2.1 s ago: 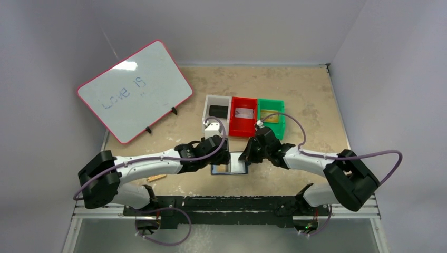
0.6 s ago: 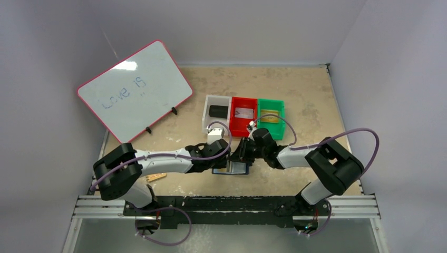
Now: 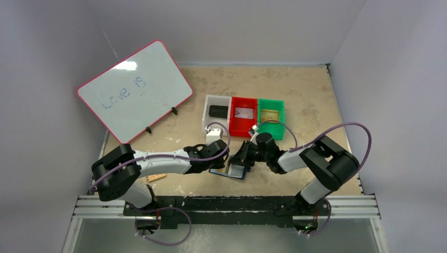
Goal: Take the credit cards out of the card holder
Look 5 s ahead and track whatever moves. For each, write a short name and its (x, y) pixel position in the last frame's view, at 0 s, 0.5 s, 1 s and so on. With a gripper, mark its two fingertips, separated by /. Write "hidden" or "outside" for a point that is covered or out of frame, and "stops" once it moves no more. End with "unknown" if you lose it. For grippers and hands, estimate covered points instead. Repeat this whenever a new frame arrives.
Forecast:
robot's right gripper: (228, 162)/(229, 162) (228, 162)/(229, 162) (230, 162)/(230, 162) (231, 163)/(232, 163) (231, 162)/(232, 162) (233, 163)/(233, 163) (235, 164)/(235, 164) (234, 162)/(234, 162) stops

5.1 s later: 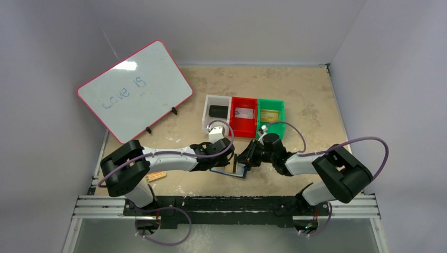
gold credit card: (230, 164) (230, 164) (230, 164) (233, 163) (242, 156) (245, 146) (259, 125) (265, 118) (267, 118) stops
robot's left gripper: (225, 160)/(226, 160) (225, 159)/(226, 159) (225, 159)/(225, 159) (224, 159)/(225, 159) (224, 159)/(225, 159) (223, 159)/(225, 159) (225, 159)/(228, 159) (225, 158)/(229, 158) (221, 156)/(227, 156) (210, 154)/(216, 154) (205, 150)/(210, 150)
robot's right gripper: (235, 159)/(236, 160) (236, 160)/(237, 161) (236, 161)/(236, 161) (239, 160)/(239, 160) (246, 153)/(246, 153) (249, 144)/(249, 144) (260, 127)/(260, 127) (279, 108)/(279, 108) (273, 114)/(273, 114) (270, 107)/(270, 107) (269, 110)/(269, 110)

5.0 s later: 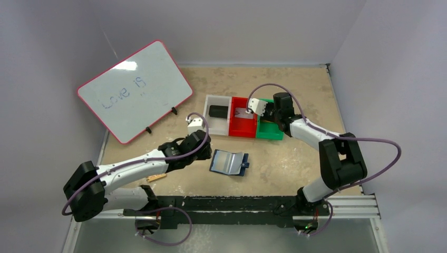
robot's left gripper: (205, 150)/(211, 150) (203, 151)/(208, 151) (202, 151)/(207, 151) (199, 150)/(204, 150) (198, 150)/(203, 150) (197, 150)/(202, 150) (196, 150)/(202, 150) (189, 148)/(198, 147) (181, 151)/(192, 148) (180, 152)/(190, 149) (195, 155)/(204, 154)
robot's right gripper: (269, 110)/(269, 110) (268, 113)/(268, 112) (268, 111)/(269, 109) (267, 114)/(267, 114) (267, 124)/(267, 124) (268, 119)/(268, 119) (264, 110)/(267, 110) (232, 146)/(238, 145) (220, 160)/(233, 158) (222, 159)/(228, 158) (225, 159)/(225, 159)

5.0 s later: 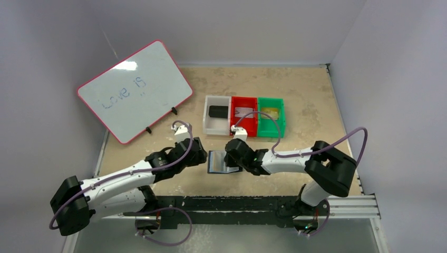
robot's left gripper: (197, 155)/(206, 154) (209, 161)/(218, 160) (218, 163)/(223, 161) (226, 160)/(230, 159) (239, 162)/(242, 161) (244, 167)/(249, 167) (239, 165)/(245, 165) (235, 169)/(241, 169) (220, 160)/(227, 160) (218, 162)/(225, 162) (220, 164)/(225, 164)
robot's right gripper: (225, 159)/(225, 159) (224, 159)/(224, 159) (223, 158)/(223, 158) (229, 154)/(238, 155) (246, 151)/(254, 154) (251, 150)/(256, 152) (242, 151)/(245, 151) (234, 152)/(235, 152) (233, 158)/(236, 158) (232, 160)/(234, 160) (232, 160)/(233, 160)

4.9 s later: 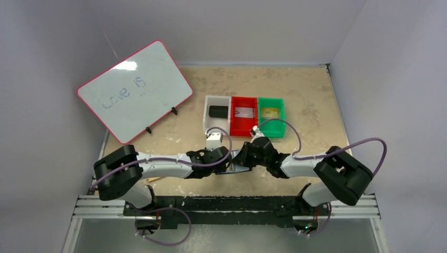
robot's left gripper: (219, 164)/(225, 164) (222, 163)/(224, 163) (222, 162)/(223, 162) (222, 162)/(222, 162) (221, 161)/(222, 161) (220, 161)/(221, 161) (218, 161)/(221, 161) (222, 157)/(226, 157) (225, 159)/(229, 159) stops

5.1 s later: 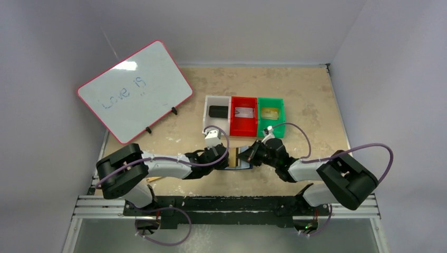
gold credit card: (233, 157) (240, 156) (241, 155) (240, 156) (242, 152) (249, 141) (254, 133) hidden hidden hidden hidden
robot's left gripper: (226, 159)/(228, 159) (223, 161)/(227, 161) (223, 161)/(228, 161) (227, 160)/(233, 160) (232, 161)/(236, 161) (230, 161)/(233, 161) (220, 153)/(227, 153) (201, 144)/(214, 143) (193, 144)/(208, 143) (190, 145)/(205, 144) (188, 144)/(204, 144)
robot's right gripper: (238, 155)/(238, 155) (244, 154)/(244, 154) (244, 151)/(244, 151) (244, 153)/(244, 153) (241, 155)/(241, 155) (245, 149)/(245, 149) (263, 121)/(263, 121) (278, 102)/(278, 102) (271, 106)/(271, 106) (269, 109)/(269, 109) (267, 108)/(267, 108)

